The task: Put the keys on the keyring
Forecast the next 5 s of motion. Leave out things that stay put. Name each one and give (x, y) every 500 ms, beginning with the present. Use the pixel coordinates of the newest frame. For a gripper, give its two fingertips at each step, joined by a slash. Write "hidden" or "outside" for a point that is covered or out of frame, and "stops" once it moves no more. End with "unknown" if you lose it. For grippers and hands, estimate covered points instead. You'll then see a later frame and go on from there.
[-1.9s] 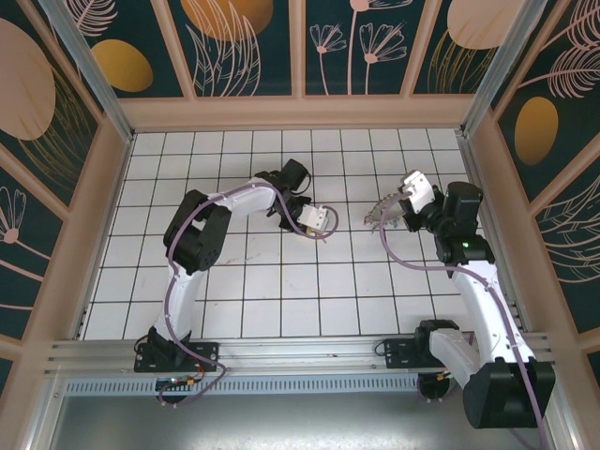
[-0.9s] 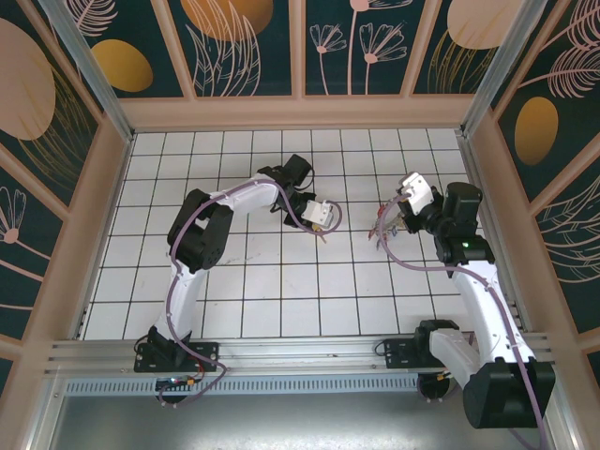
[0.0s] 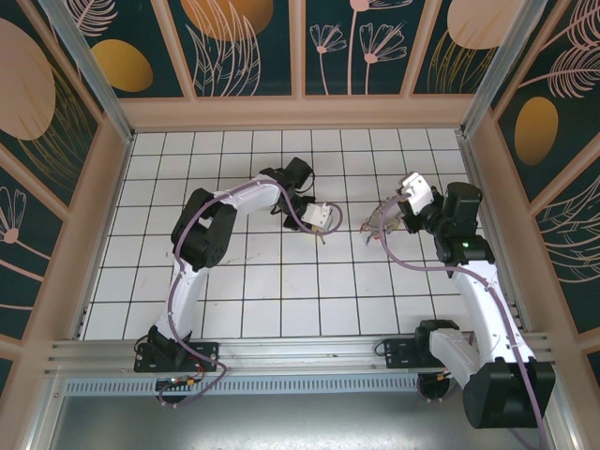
large metal keyring with tagged keys: (382, 217) (375, 219) (343, 238) (317, 252) (313, 251) (308, 249) (307, 249) (305, 249) (304, 249) (299, 250) (299, 251)
key with yellow tag: (319, 234) (319, 227) (309, 216) (302, 210) (301, 219) (301, 228) (296, 228) (292, 229) stops
robot's left gripper: (315, 226)/(314, 230) (312, 220)/(312, 221) (308, 191)/(308, 191) (300, 209)/(300, 209) (304, 219)/(304, 219) (300, 224)/(300, 225) (296, 219)/(296, 220) (289, 213)/(289, 214) (285, 229)/(285, 230) (288, 232)/(288, 233) (290, 234)/(290, 234)
robot's right gripper: (401, 195)/(401, 195) (388, 201)/(388, 201) (347, 224)/(347, 224) (313, 237)/(313, 237) (306, 234)/(306, 234) (308, 232)/(308, 232) (309, 234)/(309, 234) (312, 237)/(312, 237) (305, 236)/(305, 236) (298, 238)/(298, 238) (297, 240)/(297, 239)

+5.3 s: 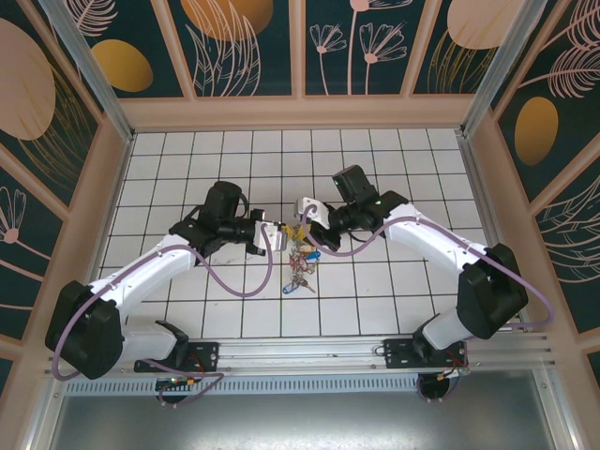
large metal keyring with tagged keys: (299, 251) (303, 251) (303, 250) (301, 247) (300, 243) (299, 239) (295, 240) (291, 244) (291, 245) (287, 247) (286, 248)
key with yellow tag: (289, 233) (291, 237) (291, 237) (291, 233) (292, 234) (294, 237) (291, 240) (288, 243) (290, 244) stops
robot's left gripper: (291, 234)/(291, 235) (291, 239)/(291, 239) (292, 237)/(292, 237) (293, 233)/(293, 234) (292, 231)/(292, 237) (288, 226)/(289, 233) (282, 215)/(285, 229) (287, 221)/(288, 228) (286, 226)/(286, 227) (281, 231)/(281, 232) (282, 232)/(282, 233)
robot's right gripper: (299, 238)/(299, 238) (302, 237)/(302, 236) (302, 233)/(302, 233) (300, 229)/(300, 229) (299, 224)/(299, 224) (300, 220)/(300, 220) (295, 223)/(295, 223) (291, 226)/(291, 226) (292, 228)/(293, 227) (294, 238)/(294, 230) (289, 240)/(289, 233)

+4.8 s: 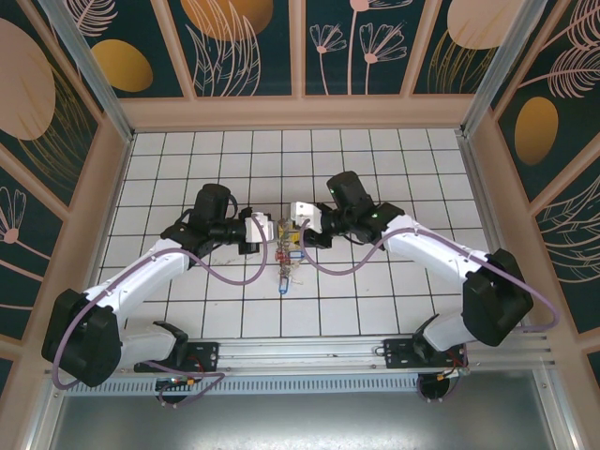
robot's left gripper: (281, 232)/(281, 232) (282, 233)/(282, 233) (280, 223)/(281, 231) (281, 218)/(282, 225) (282, 221)/(282, 223) (283, 222)/(283, 223) (280, 225)/(280, 225) (277, 227)/(277, 228) (276, 228)/(276, 229) (278, 226)/(278, 227) (277, 220)/(279, 229)
robot's right gripper: (291, 237)/(291, 229) (288, 234)/(288, 234) (292, 228)/(292, 228) (290, 224)/(290, 224) (290, 222)/(290, 222) (290, 223)/(290, 223) (286, 227)/(286, 227) (283, 233)/(283, 228) (281, 229)/(281, 229) (290, 224)/(290, 224) (293, 221)/(293, 221)

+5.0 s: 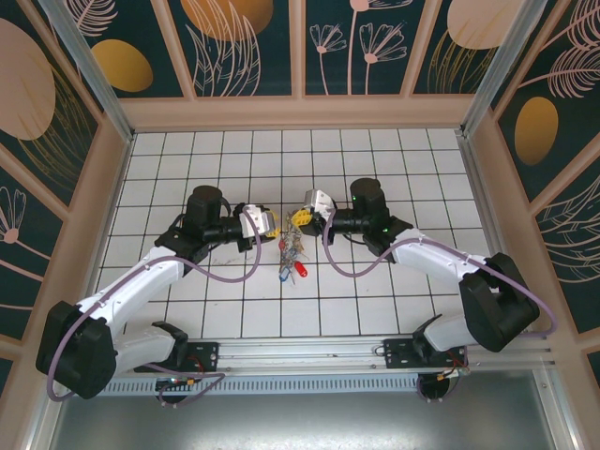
robot's left gripper: (277, 219)/(279, 229) (281, 215)/(283, 226) (285, 220)/(286, 228) (285, 220)/(285, 221) (279, 222)/(279, 223) (274, 226)/(274, 227) (274, 225)/(274, 226) (277, 221)/(277, 224) (283, 215)/(284, 219) (286, 209)/(288, 214) (288, 213)/(288, 214)
robot's right gripper: (293, 221)/(293, 221) (291, 221)/(291, 221) (289, 221)/(289, 221) (288, 218)/(288, 218) (289, 227)/(289, 220) (283, 230)/(284, 220) (280, 226)/(280, 225) (284, 224)/(284, 224) (289, 217)/(289, 217) stops

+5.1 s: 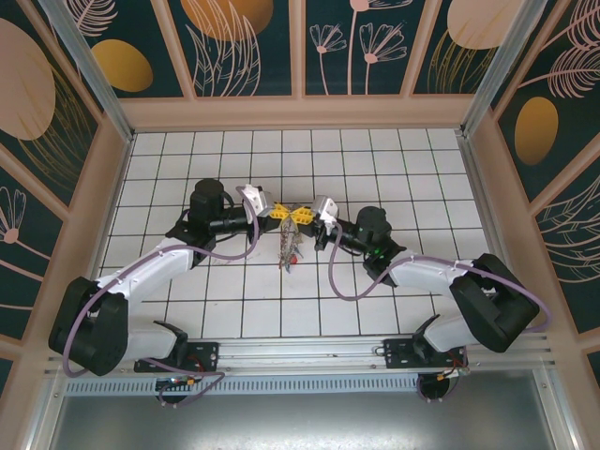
robot's left gripper: (288, 213)/(288, 214) (278, 212)/(278, 213) (275, 211)/(275, 212) (275, 215)/(276, 216) (274, 218)/(275, 219) (275, 217)/(275, 218) (275, 217)/(275, 218) (272, 207)/(276, 220) (279, 218)/(281, 231) (284, 217)/(284, 220) (284, 214)/(286, 220)
robot's right gripper: (292, 215)/(292, 215) (285, 221)/(287, 214) (282, 221)/(284, 214) (283, 213)/(285, 204) (283, 221)/(285, 212) (284, 224)/(285, 215) (282, 221)/(282, 218) (286, 222)/(287, 222) (290, 222)/(290, 222) stops

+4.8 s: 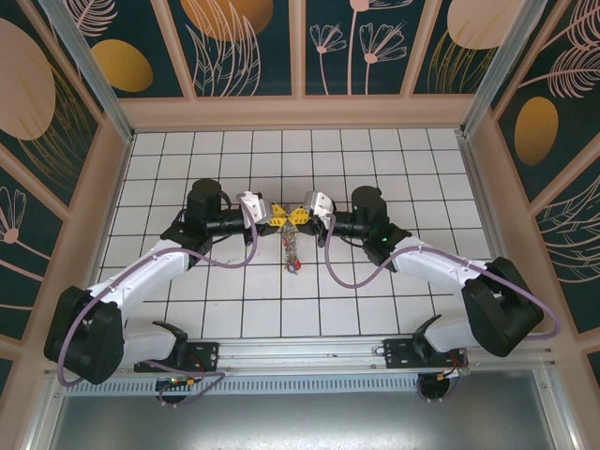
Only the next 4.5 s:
robot's right gripper: (290, 218)/(290, 217) (290, 220)/(291, 217) (290, 226)/(291, 215) (284, 228)/(285, 219) (284, 223)/(284, 223) (291, 216)/(291, 216) (292, 214)/(292, 213) (292, 211)/(292, 211) (285, 206)/(285, 206) (279, 210)/(279, 210)

